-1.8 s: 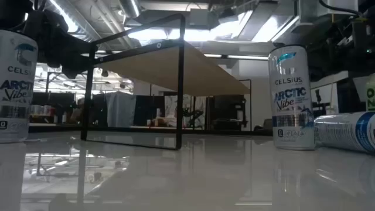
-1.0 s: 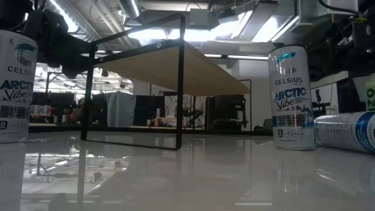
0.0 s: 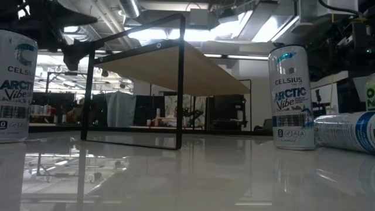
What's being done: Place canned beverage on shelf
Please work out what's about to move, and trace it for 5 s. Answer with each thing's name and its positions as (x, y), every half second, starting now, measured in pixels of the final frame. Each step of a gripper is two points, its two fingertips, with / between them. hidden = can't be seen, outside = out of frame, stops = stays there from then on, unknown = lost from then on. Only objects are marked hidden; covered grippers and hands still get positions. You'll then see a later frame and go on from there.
robot's left gripper: (105, 43)/(98, 22) (110, 27)/(109, 2) (115, 17)/outside (60, 8)/outside (1, 6)/(41, 3) (5, 9)/(42, 4) (1, 9)/(42, 7) (7, 15)/(45, 13) (3, 18)/(49, 17) outside/(47, 39) outside/(41, 53)

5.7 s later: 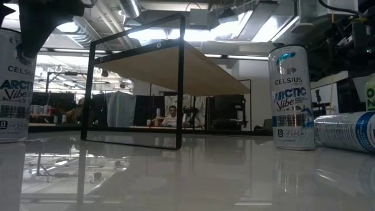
white Celsius can: (12, 86) (12, 86) (14, 86) (29, 60) (46, 28) hidden (195, 2) (179, 8) (142, 16) (126, 19) (134, 20)
robot's left gripper: outside/(29, 58) outside/(39, 60) outside/(33, 58) outside/(29, 39) outside outside outside outside (119, 9)/outside (110, 13)/(126, 3) (113, 14)/(129, 4)
robot's right gripper: (286, 60)/(285, 61) (286, 60)/(285, 61) (286, 60)/(285, 60) (286, 60)/(285, 60) (286, 60)/(285, 60) (286, 60)/(285, 60) (286, 60)/(285, 60) (287, 58)/(287, 58) (285, 60)/(285, 61) (285, 58)/(284, 63) (296, 11)/(286, 35)

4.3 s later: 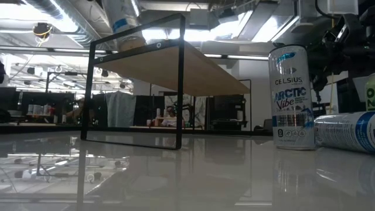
white Celsius can: (122, 19) (131, 20) (139, 21) (145, 22) (148, 23) (151, 24) (155, 23) (158, 21) (161, 21) (170, 19) (192, 16)
robot's left gripper: (108, 12)/(124, 0) (110, 14)/(126, 4) (118, 16)/(134, 6) (131, 17)/(147, 7) (134, 22)/(150, 12) (137, 21)/(153, 11) (140, 20)/(156, 10) (144, 19)/(159, 8) (149, 20)/(165, 8) (147, 16)/outside (133, 5)/outside
robot's right gripper: (285, 61)/(284, 62) (290, 32)/(283, 50) outside/(276, 21) outside/(230, 17) outside/(191, 16) (163, 5)/(168, 21) (164, 30)/(170, 42) (164, 36)/(171, 51) (165, 36)/(170, 49) (168, 37)/(172, 49) (186, 32)/(190, 41)

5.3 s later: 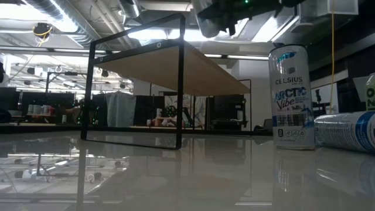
white Celsius can: (205, 13) (203, 25) (202, 36) (200, 47) stops
robot's left gripper: (133, 5)/outside (135, 8)/outside (140, 6)/outside (140, 7)/outside (143, 11)/outside (145, 15)/(161, 4) (146, 15)/(161, 4) (145, 15)/(161, 4) (146, 14)/outside (102, 7)/outside outside
robot's right gripper: (198, 15)/(201, 24) (203, 32)/(206, 40) (193, 52)/(198, 59) (190, 64)/(196, 69) (189, 66)/(196, 71) (189, 66)/(196, 71) (191, 55)/(198, 61) (191, 35)/(199, 43) (195, 16)/(202, 23) outside outside

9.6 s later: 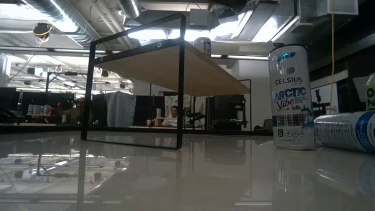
white Celsius can: hidden hidden (154, 11) (165, 16) (182, 13) (182, 12) (182, 11) (186, 10) (194, 8) (201, 7) hidden
robot's left gripper: outside outside (133, 2)/outside (148, 10)/outside (159, 4)/outside (159, 4)/outside (159, 3)/outside (157, 1)/outside (155, 2)/outside outside outside
robot's right gripper: outside outside outside outside/(175, 11) (164, 6)/(174, 21) (164, 6)/(173, 19) (167, 6)/(174, 16) (169, 7)/(175, 17) (172, 13)/(177, 23) (177, 6)/(182, 16) outside

